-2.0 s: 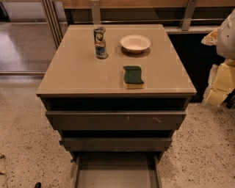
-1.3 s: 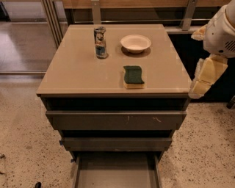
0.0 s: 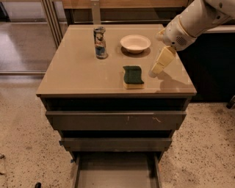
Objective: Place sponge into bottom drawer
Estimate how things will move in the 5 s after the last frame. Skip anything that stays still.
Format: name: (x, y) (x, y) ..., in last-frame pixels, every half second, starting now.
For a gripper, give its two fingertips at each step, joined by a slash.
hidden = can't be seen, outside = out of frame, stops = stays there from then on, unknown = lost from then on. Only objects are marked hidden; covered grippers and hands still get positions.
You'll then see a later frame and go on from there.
green and yellow sponge: (133, 77) (133, 77) (133, 77) (133, 77) (133, 77) (133, 77) (133, 77) (133, 76) (132, 76) (133, 81) (133, 86)
robot gripper: (152, 76)/(156, 37) (149, 79)/(152, 40) (146, 82)/(148, 44) (142, 85)/(144, 48) (139, 87)/(141, 51) (136, 89)/(137, 54) (133, 91)/(135, 56) (131, 88)/(133, 59) (129, 85)/(132, 63) (130, 92)/(133, 66) (131, 99)/(133, 70)

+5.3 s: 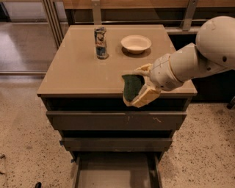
green and yellow sponge: (133, 90) (133, 100) (133, 111) (131, 126) (129, 135) (126, 145) (124, 155) (124, 160) (125, 165) (125, 171) (126, 177)
robot gripper: (132, 104)/(134, 72) (132, 116)/(134, 83) (131, 127)/(134, 93) (129, 142)/(132, 110) (127, 150)/(129, 119) (125, 160)/(126, 130) (123, 168)/(124, 141) (124, 172)/(124, 147) (124, 177)/(124, 152) (125, 182)/(125, 158) (126, 187)/(126, 164)

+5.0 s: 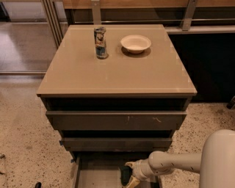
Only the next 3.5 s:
green and yellow sponge: (126, 177) (126, 177) (126, 177) (125, 174) (124, 171) stops
robot gripper: (126, 187)/(126, 164) (125, 187)/(124, 165) (125, 187)/(124, 165) (125, 184)/(124, 162) (124, 181)/(124, 160) stops

